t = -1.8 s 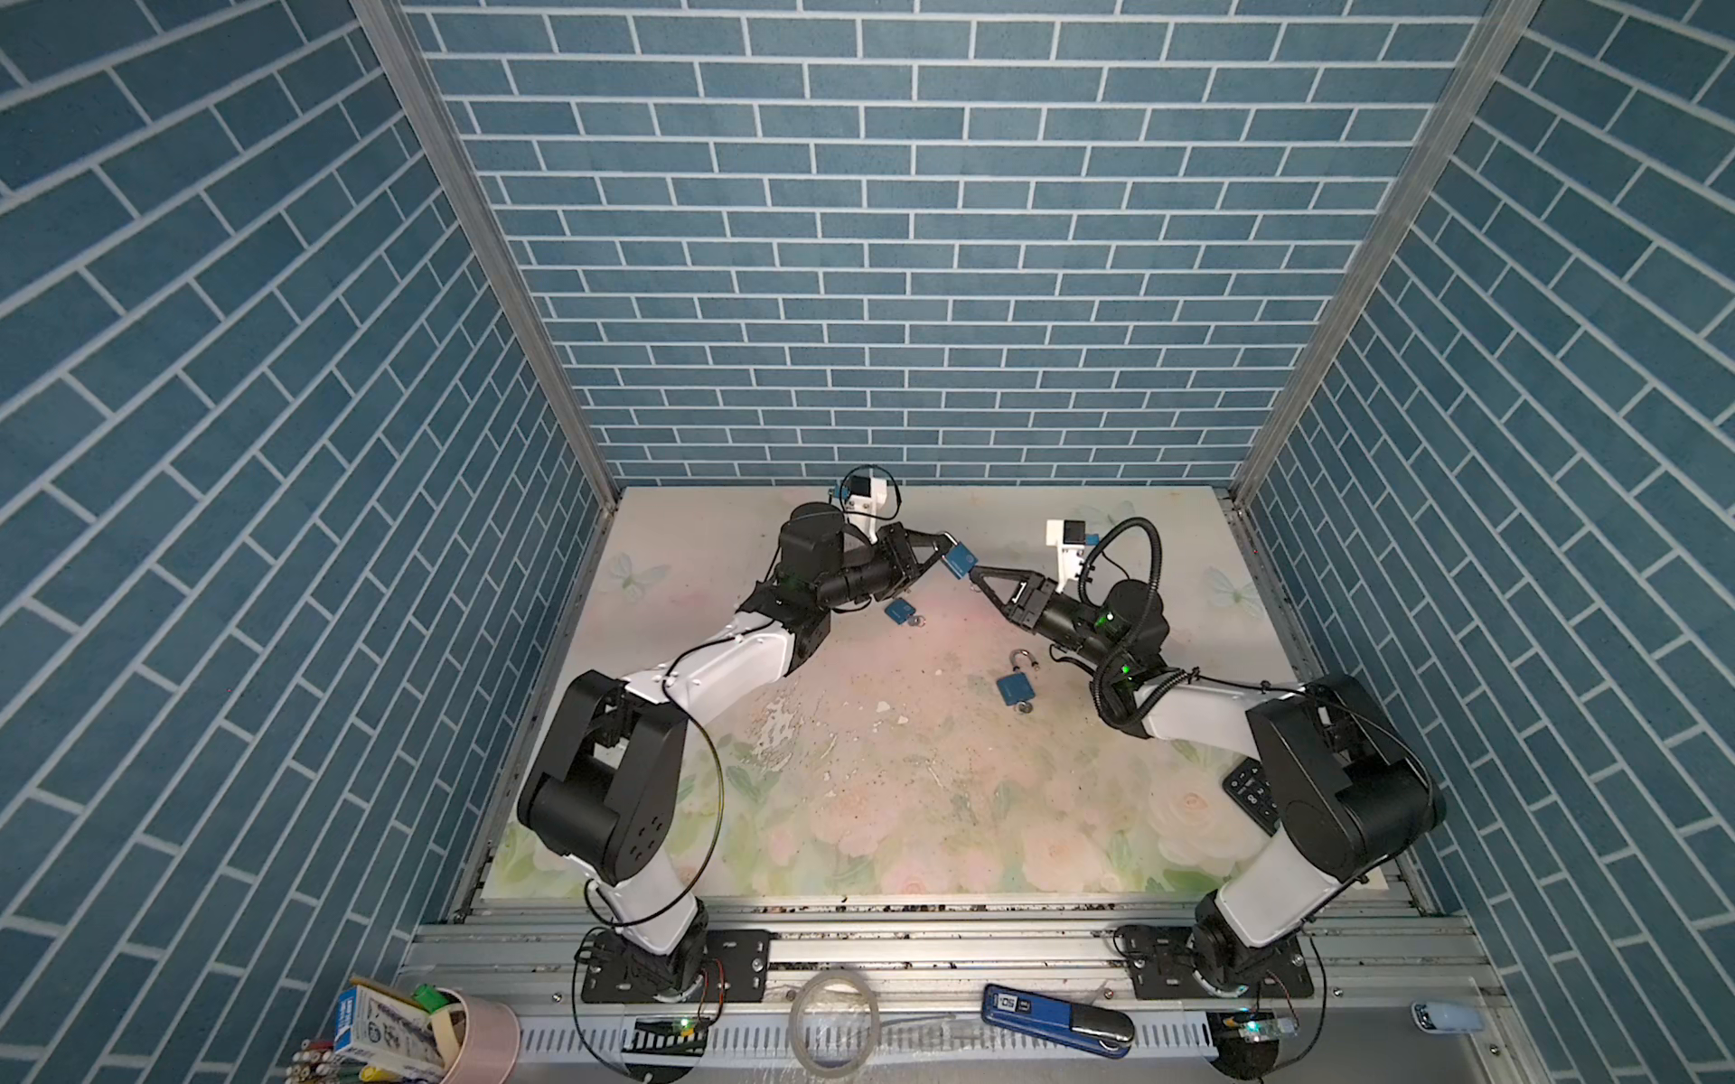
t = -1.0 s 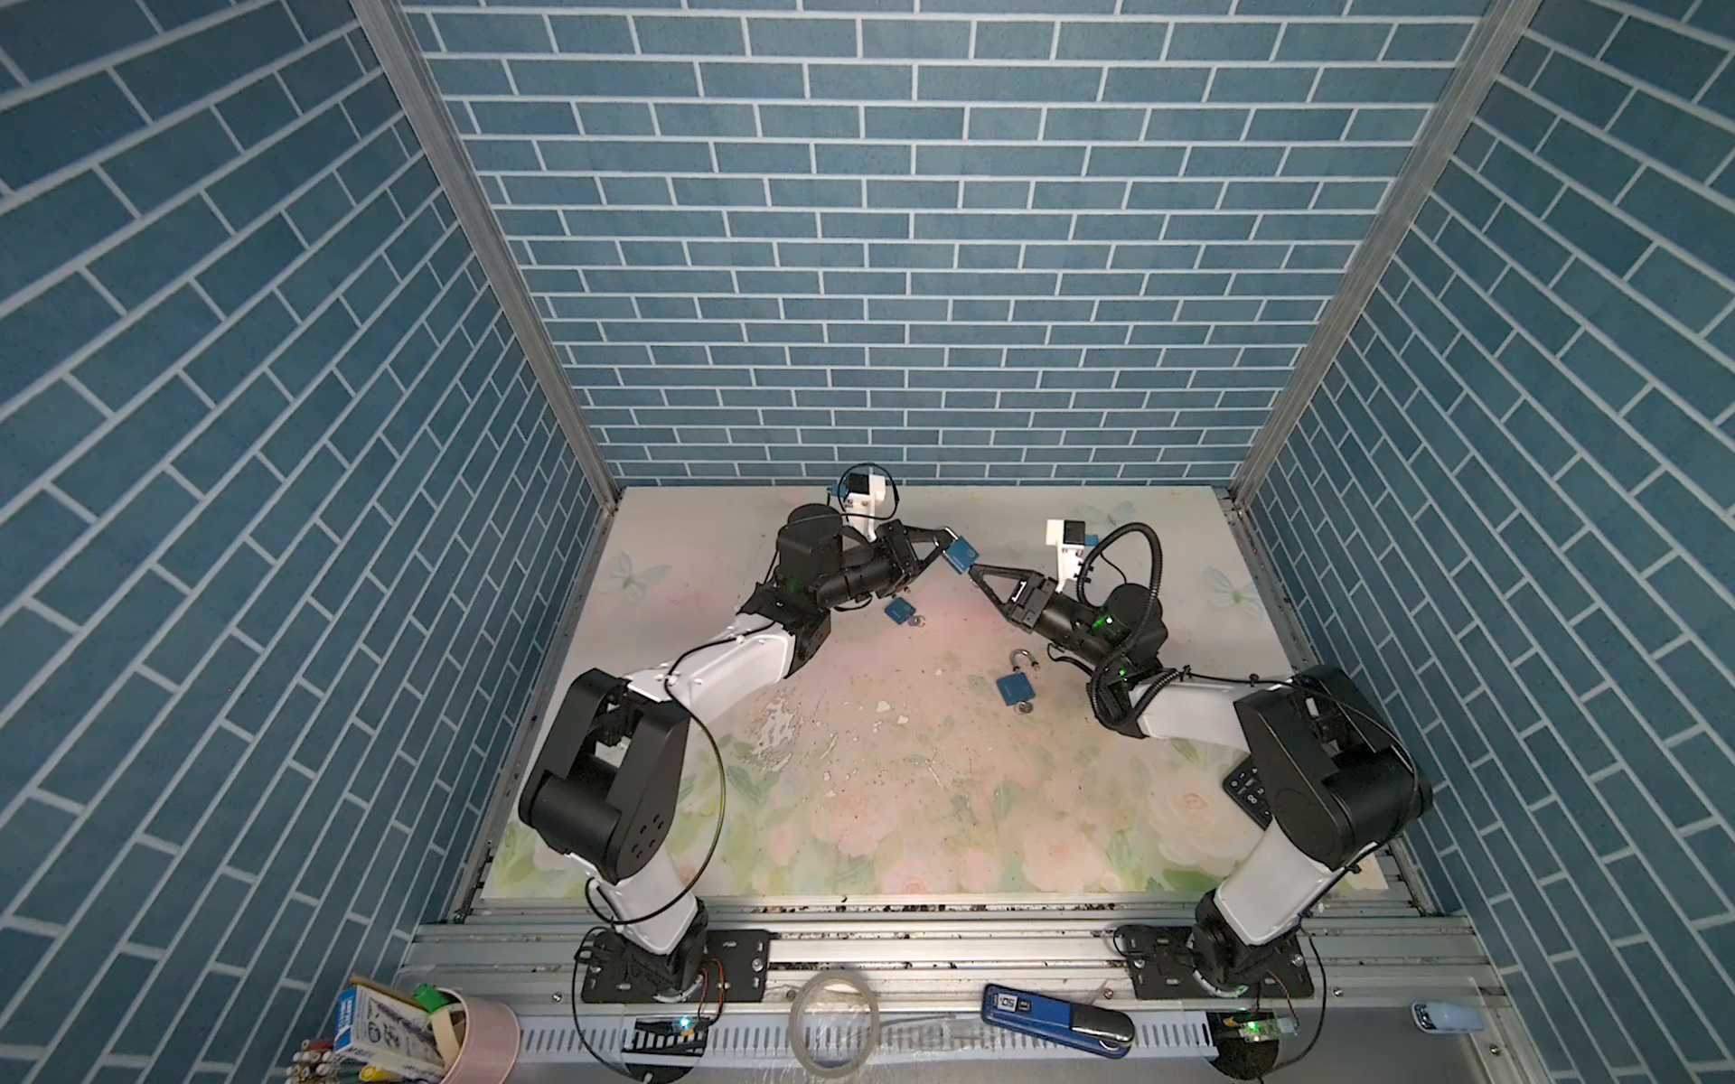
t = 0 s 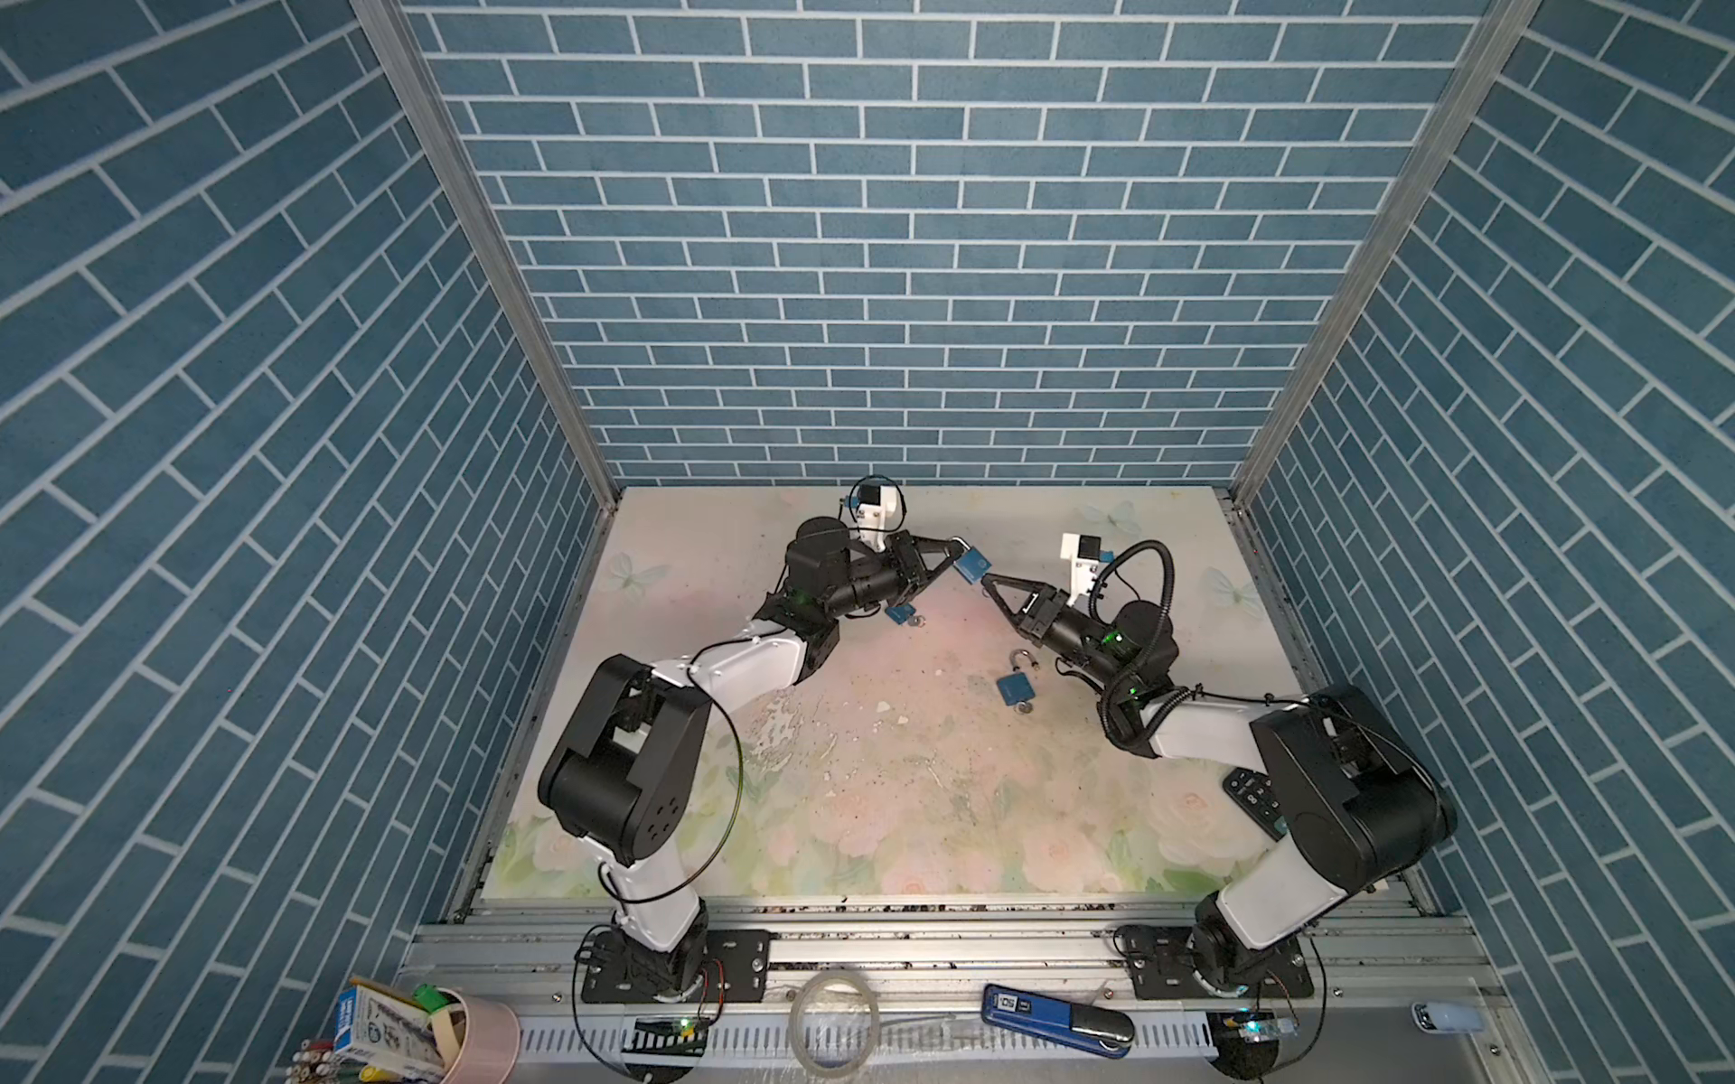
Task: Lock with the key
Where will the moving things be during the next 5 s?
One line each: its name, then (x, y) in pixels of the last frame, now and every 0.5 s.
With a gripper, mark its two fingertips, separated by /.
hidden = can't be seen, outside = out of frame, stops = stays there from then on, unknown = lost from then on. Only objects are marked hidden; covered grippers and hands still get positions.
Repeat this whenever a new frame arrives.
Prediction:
blue padlock: (971, 561) (971, 557) (971, 553) (984, 575) (995, 585) (997, 599) (996, 606) stops
small metal key: (984, 577) (1019, 581) (1055, 585) (1090, 626) (1084, 626) (1081, 626) (1079, 626) (1079, 628) (1079, 629) (1074, 636) (1053, 606)
robot's left gripper: (957, 547)/(958, 545) (952, 535)/(953, 533) (964, 539)/(966, 538) (982, 558)/(984, 557) (993, 572)/(995, 571) (1001, 574)/(1003, 573) (995, 598)/(997, 597) (993, 603)/(995, 602) (987, 608)/(993, 606) (981, 603)/(998, 598) (959, 595)/(981, 590)
robot's right gripper: (987, 578)/(987, 578) (1008, 583)/(1009, 583) (1062, 594)/(1062, 595) (1095, 631)/(1095, 632) (1092, 632)/(1092, 633) (1087, 633)/(1087, 634) (1087, 629)/(1087, 630) (1087, 631)/(1087, 631) (1086, 635)/(1087, 635) (1080, 643)/(1080, 644) (1061, 609)/(1062, 610)

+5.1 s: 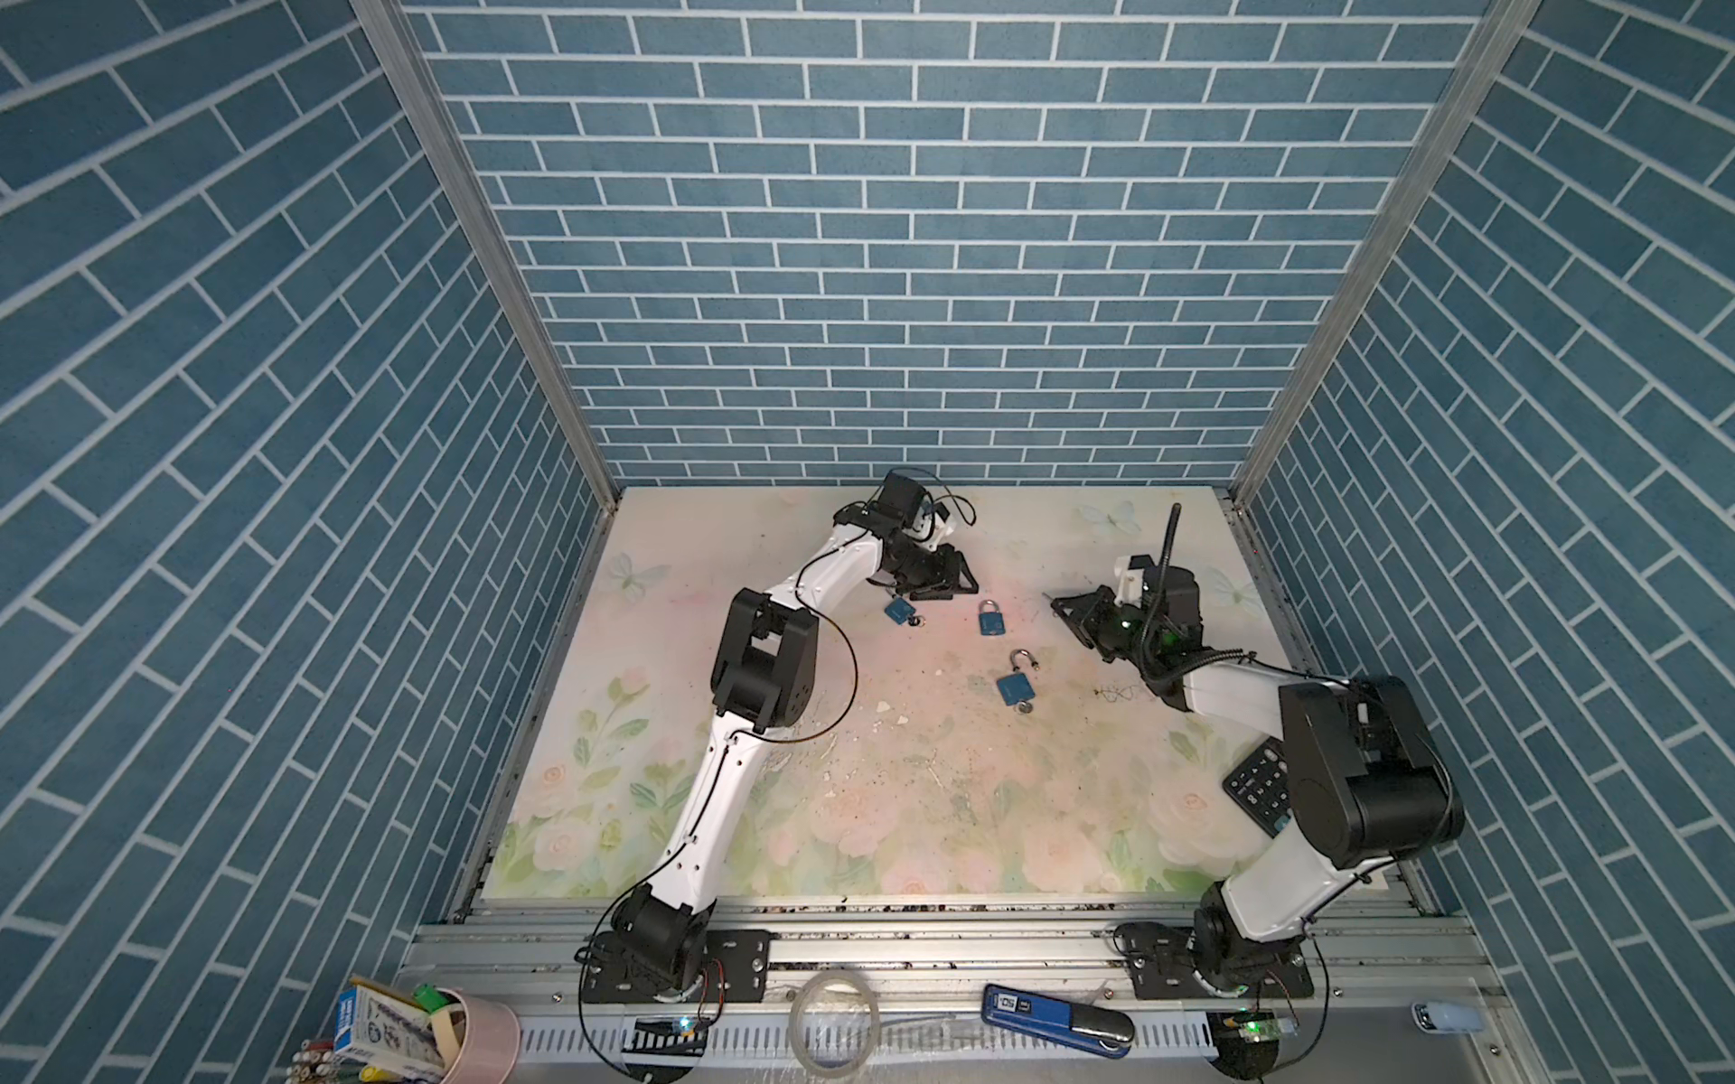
small metal key: (1049, 599) (1027, 610) (1022, 618) (1019, 612) stops
robot's left gripper: (954, 593)/(977, 588) (910, 563)/(939, 558) (874, 589)/(905, 580) (870, 585)/(901, 573) (862, 597)/(892, 582) (862, 598)/(891, 583) (862, 596)/(892, 579) (848, 600)/(894, 578) (846, 607)/(895, 589) (832, 616)/(887, 600) (863, 619)/(928, 614)
robot's right gripper: (1053, 604)/(1053, 605) (1030, 613)/(1031, 614) (1024, 622)/(1025, 624) (1020, 615)/(1021, 616) (1015, 611)/(1017, 613) (1010, 609)/(1015, 614) (1013, 614)/(1021, 623) (1022, 609)/(1055, 637) (1033, 593)/(1085, 620) (1061, 620)/(1123, 639) (1073, 644)/(1139, 658)

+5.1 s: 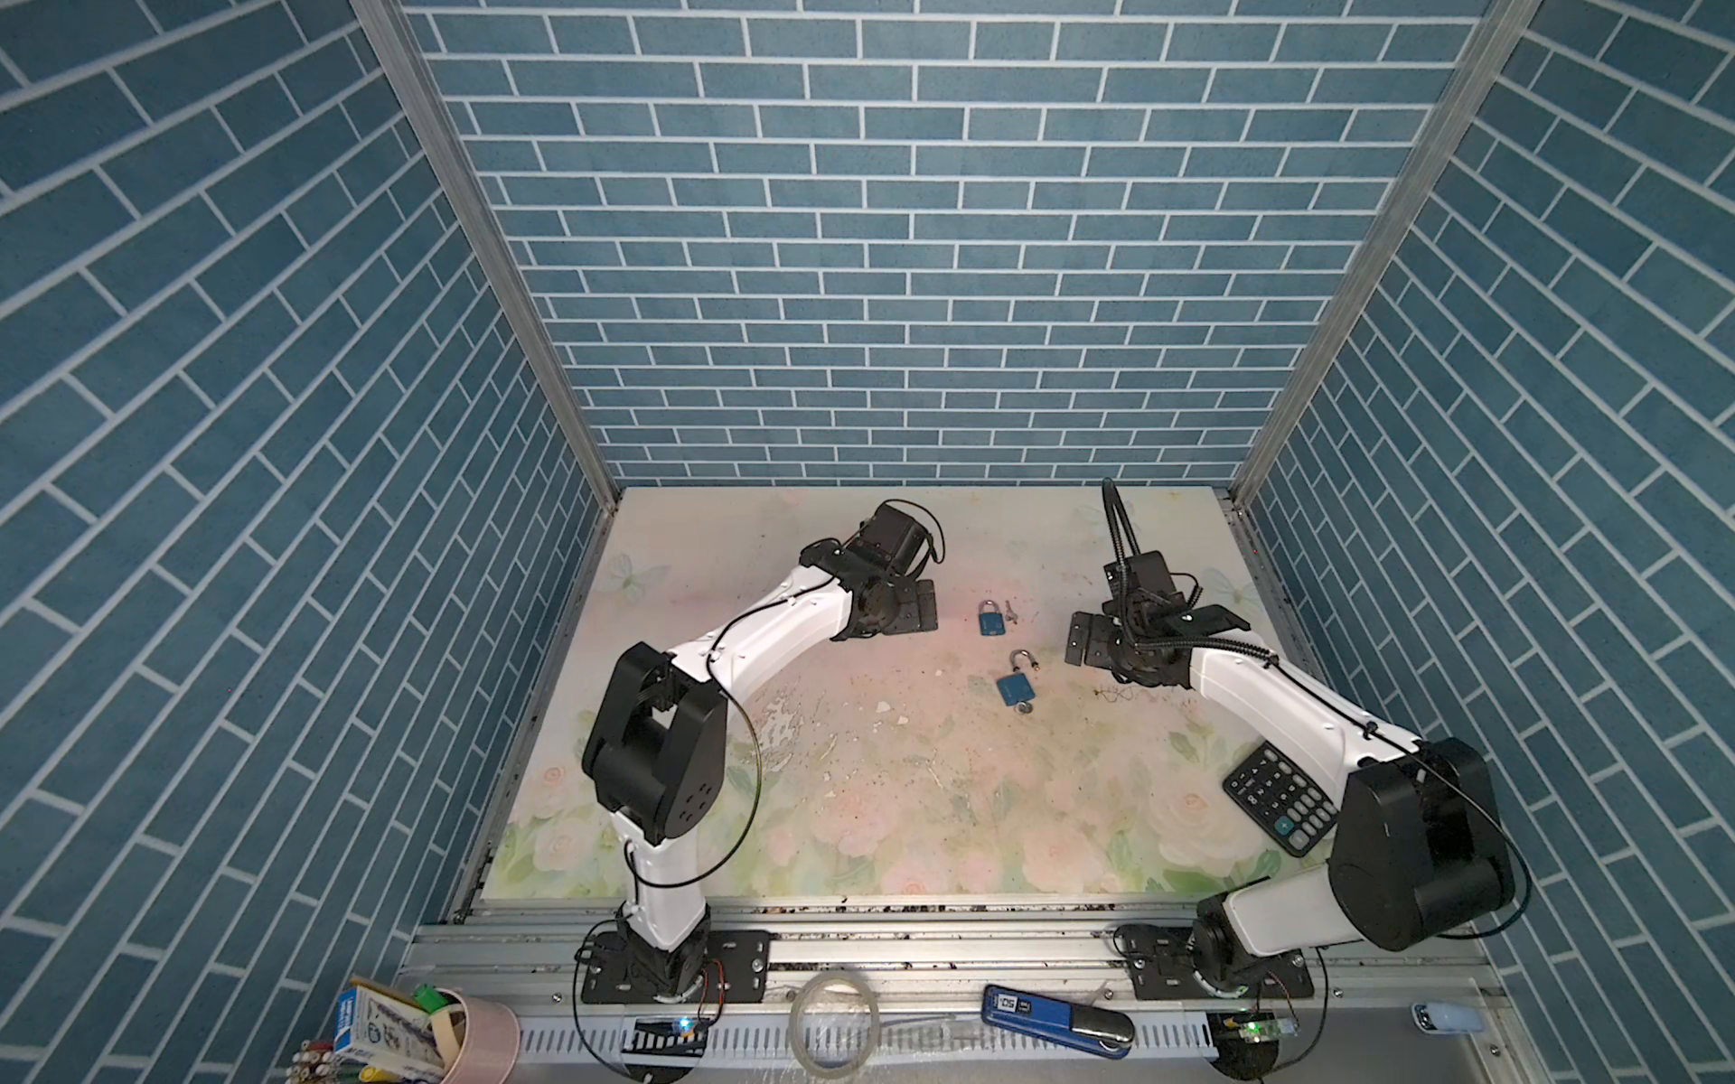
robot's left gripper: (857, 621)/(922, 613) (870, 602)/(922, 583) (871, 622)/(912, 601) (876, 624)/(912, 604) (875, 620)/(903, 605) (866, 620)/(893, 606) (862, 618)/(887, 605) (864, 617)/(883, 607) (869, 634)/(888, 622) (887, 626)/(907, 611) (882, 620)/(902, 603)
robot's right gripper: (1073, 644)/(1139, 657) (1068, 634)/(1133, 648) (1055, 646)/(1117, 658) (1049, 646)/(1110, 657) (1051, 642)/(1111, 654) (1048, 645)/(1108, 657) (1049, 652)/(1108, 667) (1051, 660)/(1109, 675) (1021, 653)/(1067, 671) (931, 668)/(970, 674) (906, 651)/(942, 654)

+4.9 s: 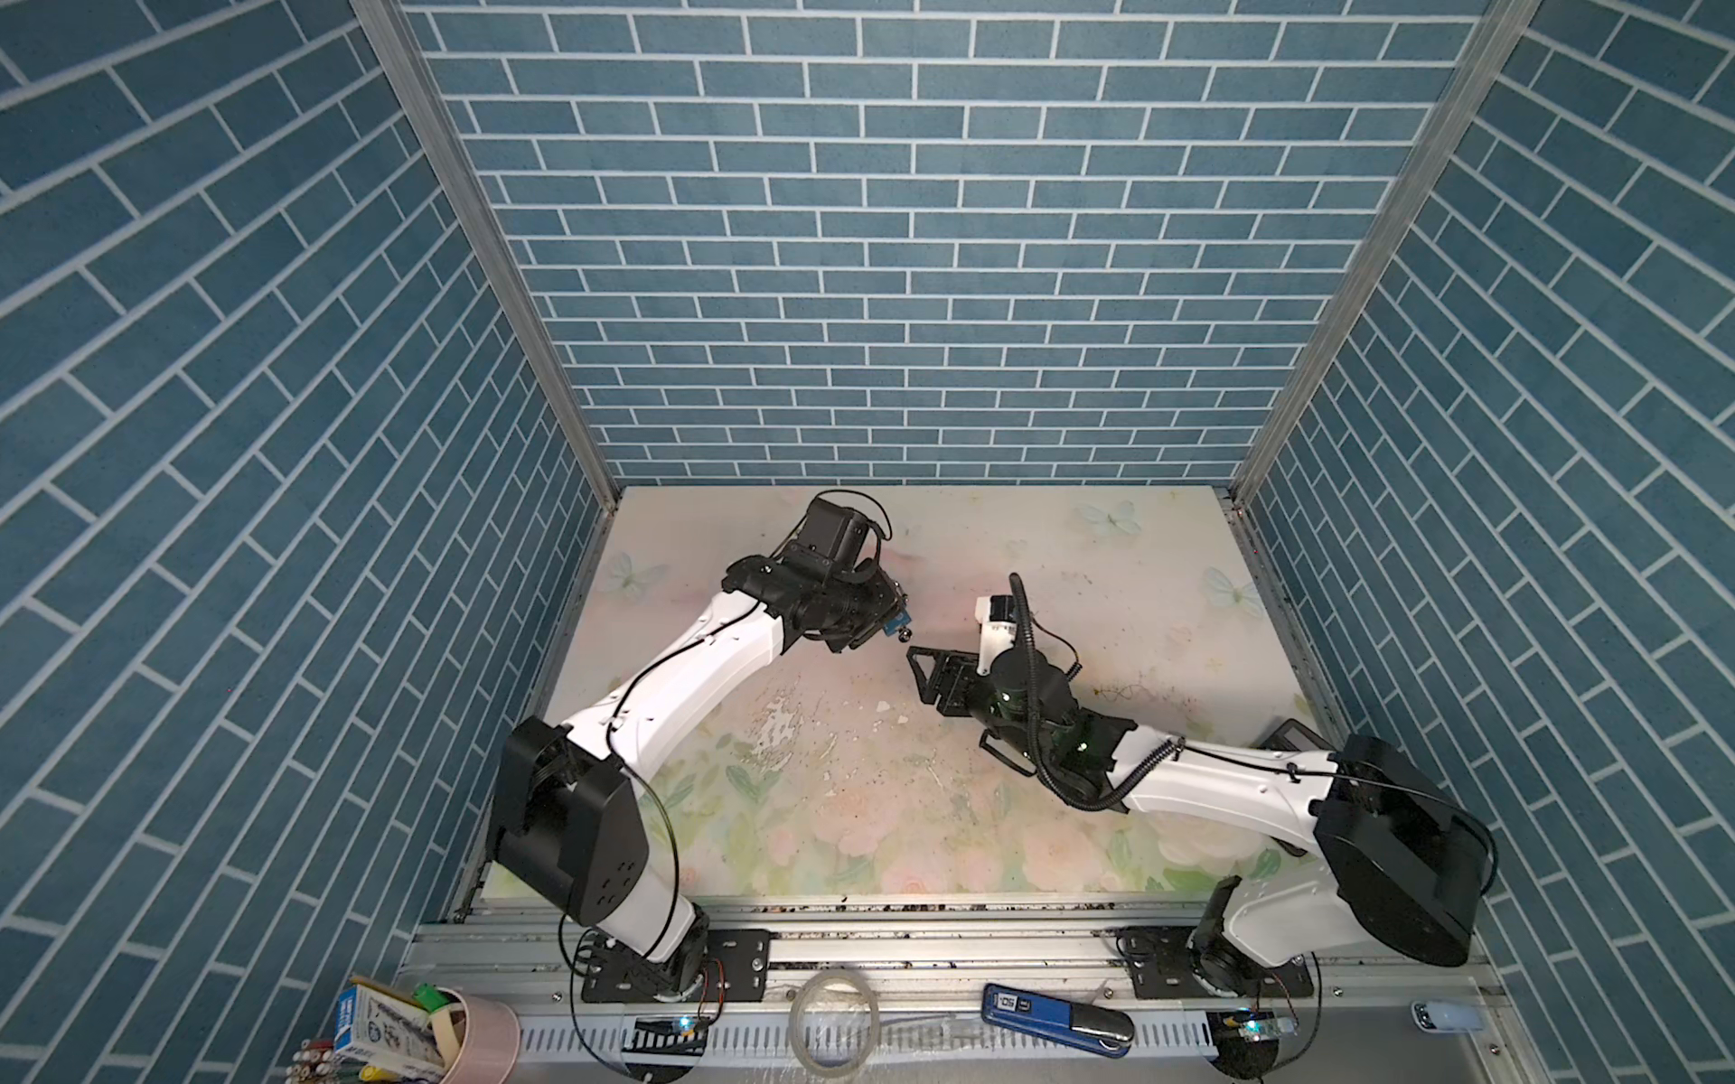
robot's left gripper: (883, 621)/(903, 605) (881, 624)/(901, 608) (881, 629)/(901, 613) (881, 630)/(901, 613) (881, 632)/(900, 615) (881, 633)/(900, 615) (881, 633)/(900, 615) (883, 628)/(903, 609) (847, 616)/(882, 587) (822, 605)/(872, 585) (865, 576)/(905, 569)
robot's right gripper: (909, 653)/(946, 656) (899, 639)/(932, 641) (894, 634)/(918, 635) (890, 631)/(907, 632) (886, 632)/(899, 634) (888, 629)/(898, 630) (888, 629)/(896, 630) (891, 624)/(895, 625) (902, 626)/(906, 627) (926, 616)/(930, 615) (922, 615)/(926, 616)

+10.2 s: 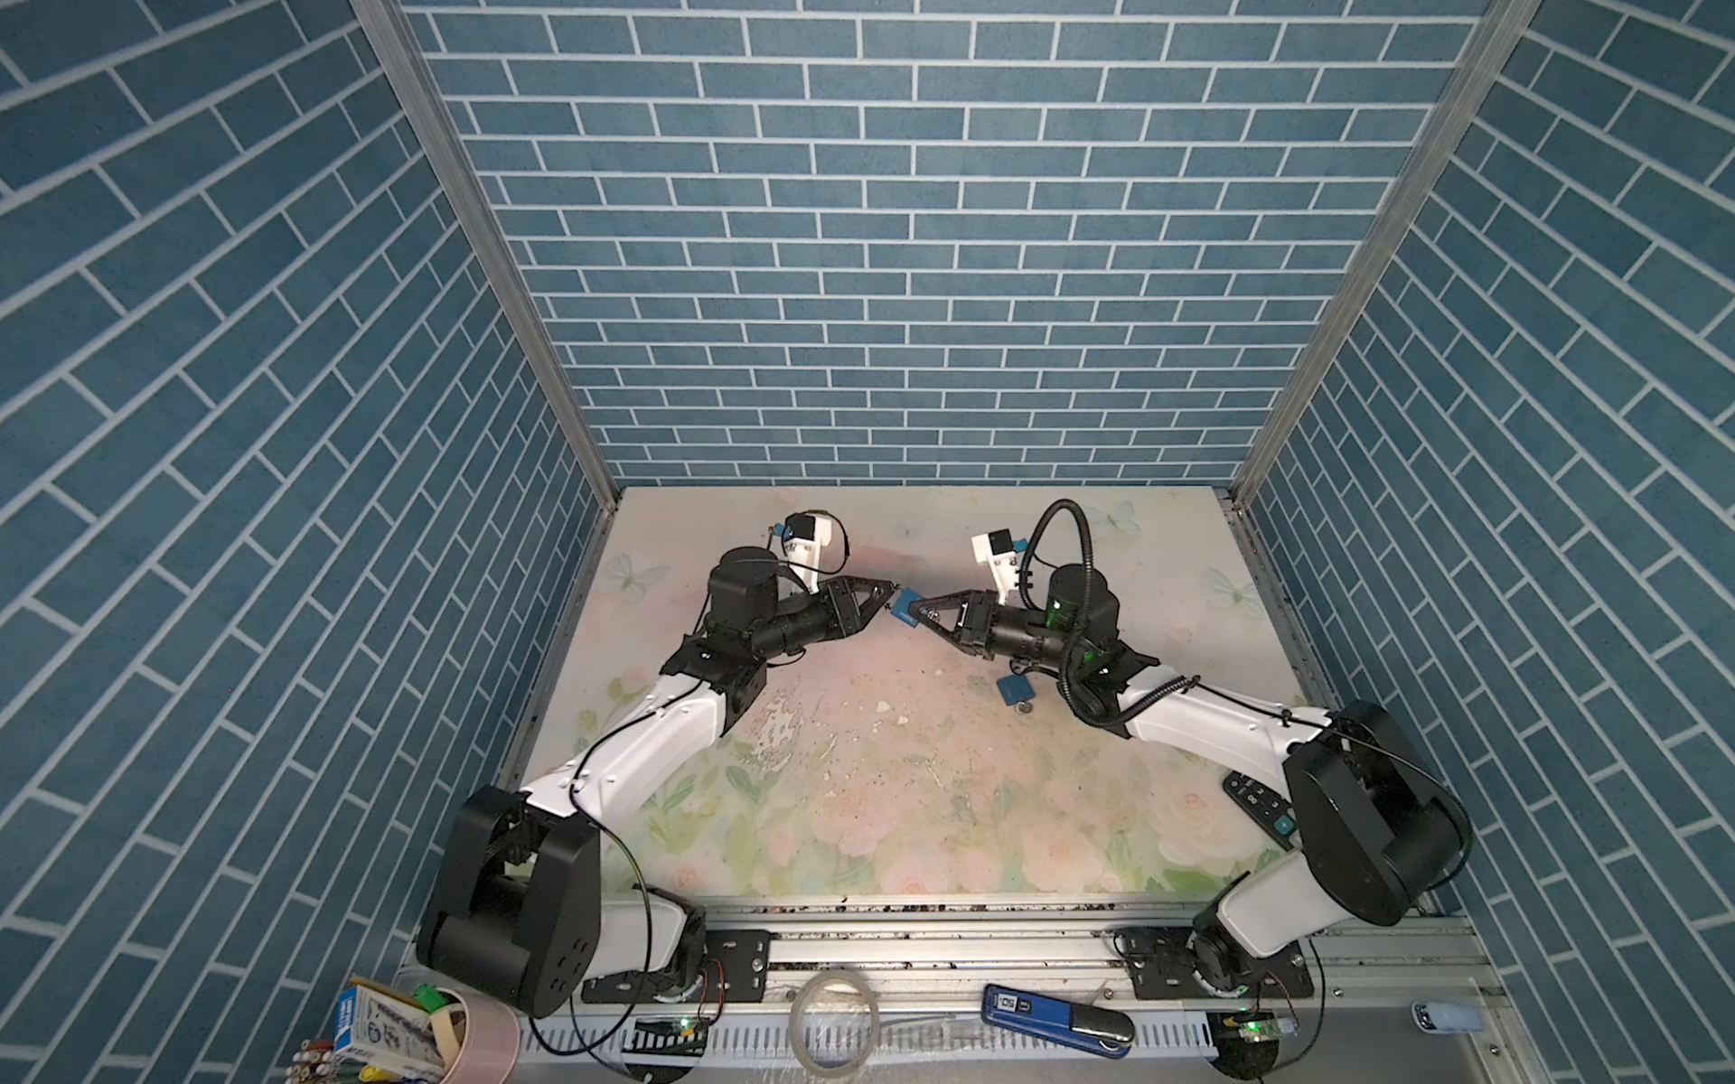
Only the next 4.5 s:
blue padlock with key: (905, 604) (905, 604) (905, 603) (905, 602) (905, 602) (904, 602) (899, 599) (893, 589) (889, 578) (884, 566)
robot's right gripper: (910, 609)/(911, 611) (910, 608)/(912, 610) (910, 608)/(912, 610) (910, 608)/(912, 610) (911, 608)/(913, 610) (911, 608)/(913, 610) (903, 605)/(905, 607) (898, 597)/(900, 599) (894, 582)/(896, 584) (888, 569)/(890, 571)

